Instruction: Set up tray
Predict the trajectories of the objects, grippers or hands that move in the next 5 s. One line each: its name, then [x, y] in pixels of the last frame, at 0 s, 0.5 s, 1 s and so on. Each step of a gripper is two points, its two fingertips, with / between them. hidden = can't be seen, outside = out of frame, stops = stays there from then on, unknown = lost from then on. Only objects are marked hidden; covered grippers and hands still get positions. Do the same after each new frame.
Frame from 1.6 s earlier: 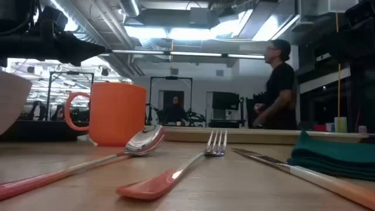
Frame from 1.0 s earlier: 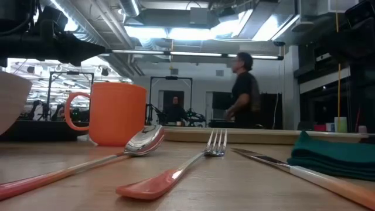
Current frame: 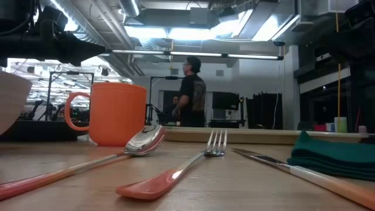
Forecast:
robot's left gripper: [105, 51]/[105, 51] [105, 51]/[105, 51] [105, 51]/[105, 51] [105, 51]/[105, 51] [105, 51]/[105, 51] [105, 51]/[105, 51] [105, 51]/[105, 51] [105, 51]/[105, 51] [105, 50]/[105, 50] [106, 47]/[106, 46] [118, 45]/[118, 45]
robot's right gripper: [320, 39]/[319, 40] [320, 39]/[319, 40] [320, 39]/[319, 40] [320, 39]/[319, 40] [320, 39]/[319, 40] [320, 39]/[319, 40] [320, 39]/[319, 40] [320, 39]/[319, 40] [311, 43]/[310, 43] [296, 38]/[295, 39] [268, 38]/[268, 38]

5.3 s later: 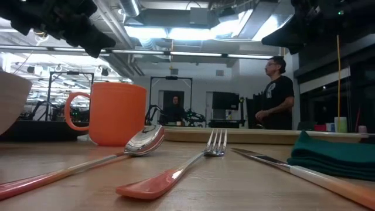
orange mug: [114, 114] [114, 114] [114, 114] [114, 114] [114, 114] [114, 114] [114, 114] [107, 113] [100, 111] stops
robot's left gripper: [114, 44]/[114, 44] [109, 50]/[109, 50] [112, 52]/[112, 52] [120, 46]/[119, 46] [121, 49]/[118, 45] [119, 56]/[109, 50] [109, 71]/[98, 66] [104, 84]/[89, 81] [83, 88]/[68, 87] [90, 86]/[73, 85] [96, 92]/[77, 91]
robot's right gripper: [261, 41]/[261, 42] [267, 32]/[267, 33] [268, 41]/[267, 42] stops

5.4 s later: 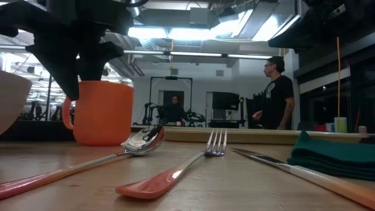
orange mug: [101, 113] [102, 105] [106, 93] [129, 66] [148, 67] [166, 82] [183, 96] [190, 99] [196, 102] [196, 108] [196, 114]
robot's left gripper: [93, 99]/[76, 100] [91, 96]/[90, 96] [94, 78]/[93, 78] [120, 51]/[120, 50] [142, 55]/[141, 55] [169, 69]/[169, 69] [180, 88]/[180, 88] [188, 92]/[188, 92] [195, 95]/[195, 95] [196, 102]/[196, 102] [195, 108]/[195, 108]

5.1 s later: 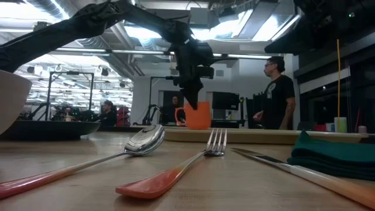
robot's left gripper: [195, 109]/[195, 109] [194, 113]/[194, 113] [194, 113]/[194, 113] [196, 112]/[194, 112] [195, 111]/[194, 111] [198, 97]/[196, 97] [201, 63]/[201, 62] [188, 74]/[188, 74] [139, 75]/[139, 75] [103, 70]/[103, 70] [87, 64]/[86, 64]
robot's right gripper: [264, 50]/[264, 50] [264, 50]/[264, 50] [264, 50]/[264, 51] [265, 51]/[264, 51] [265, 51]/[264, 51] [265, 51]/[264, 51] [266, 55]/[266, 55] [267, 57]/[267, 57] [265, 53]/[265, 53] stops

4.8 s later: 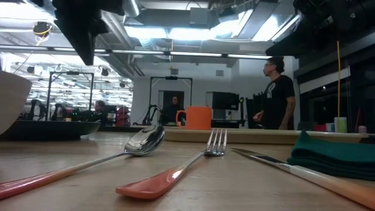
black plate: [44, 130] [44, 130] [44, 130] [44, 130] [44, 130] [44, 130] [45, 130] [49, 130] [56, 130] [74, 121] [97, 94]
robot's left gripper: [89, 65]/[89, 65] [88, 64]/[86, 64] [89, 65]/[92, 62] [83, 82]/[87, 83] [73, 108]/[76, 114] [72, 106]/[72, 112] [61, 117]/[62, 124] [67, 129]/[67, 135] [65, 135]/[65, 135] [70, 119]/[70, 120] [91, 89]/[91, 89]

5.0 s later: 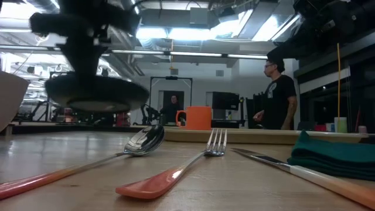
black plate: [97, 94] [140, 81] [169, 87] [199, 83] [206, 109] [205, 113] [204, 117] [206, 124] [206, 126] [205, 129] [205, 129]
robot's left gripper: [91, 89]/[91, 89] [133, 74]/[133, 74] [162, 82]/[162, 82] [192, 79]/[192, 79] [198, 108]/[198, 108] [198, 112]/[198, 112] [198, 115]/[198, 115] [195, 128]/[195, 128] stops
robot's right gripper: [267, 56]/[267, 56] [267, 56]/[267, 56] [271, 42]/[271, 43] [294, 48]/[294, 48] [296, 52]/[295, 53] stops

